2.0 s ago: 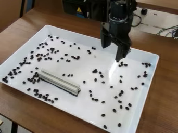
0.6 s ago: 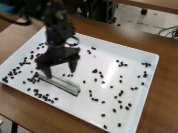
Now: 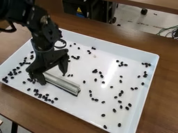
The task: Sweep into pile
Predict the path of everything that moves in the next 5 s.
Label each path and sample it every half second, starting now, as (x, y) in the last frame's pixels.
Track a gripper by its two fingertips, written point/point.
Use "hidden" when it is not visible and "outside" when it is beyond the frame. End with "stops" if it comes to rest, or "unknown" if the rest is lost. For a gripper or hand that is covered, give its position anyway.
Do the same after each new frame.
silver aluminum sweeper bar: (59, 82) (59, 82) (60, 81) (77, 72) (115, 77) (135, 90) (123, 89) (92, 82) (61, 76) (49, 68) (50, 59)
black beans: (63, 73) (63, 73) (63, 73) (63, 73) (63, 73) (63, 73) (61, 73) (57, 72) (53, 71) (50, 70) (47, 69)
black robot gripper: (43, 84)/(64, 74) (51, 87)/(68, 77) (56, 86)/(66, 79) (71, 76)/(83, 73) (109, 80)/(121, 82) (128, 90)/(140, 95) (116, 88)/(129, 93) (86, 81)/(97, 86) (55, 74)/(65, 78) (43, 65)/(53, 70) (43, 56)/(52, 61)

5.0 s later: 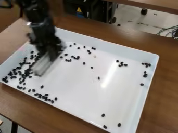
silver aluminum sweeper bar: (50, 59) (93, 71) (136, 83) (141, 75) (131, 74) (104, 75) (90, 71) (78, 65) (67, 59) (86, 66) (133, 84)
black beans: (47, 69) (47, 69) (46, 69) (46, 69) (46, 69) (46, 69) (45, 69) (44, 69) (43, 68) stops
black robot gripper: (43, 56)/(52, 61) (86, 69)/(97, 75) (130, 82)/(142, 88) (134, 75)/(146, 79) (124, 75)/(135, 79) (97, 75)/(108, 79) (83, 70)/(93, 74) (71, 63)/(82, 67) (60, 57)/(70, 61) (81, 64)/(90, 69) (127, 84)/(139, 90)

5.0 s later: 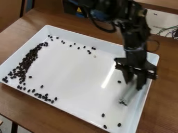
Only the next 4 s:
silver aluminum sweeper bar: (133, 84) (138, 82) (135, 81) (97, 65) (72, 56) (51, 52) (39, 51) (45, 52) (50, 55)
black beans: (42, 68) (42, 68) (42, 68) (41, 68) (39, 67) (38, 67) stops
black robot gripper: (127, 84)/(139, 90) (131, 82)/(143, 86) (129, 82)/(141, 85) (90, 66)/(101, 69) (65, 57)/(75, 59) (44, 52)/(54, 54) (32, 50)/(42, 52) (37, 52)/(48, 54) (43, 54)/(57, 56)

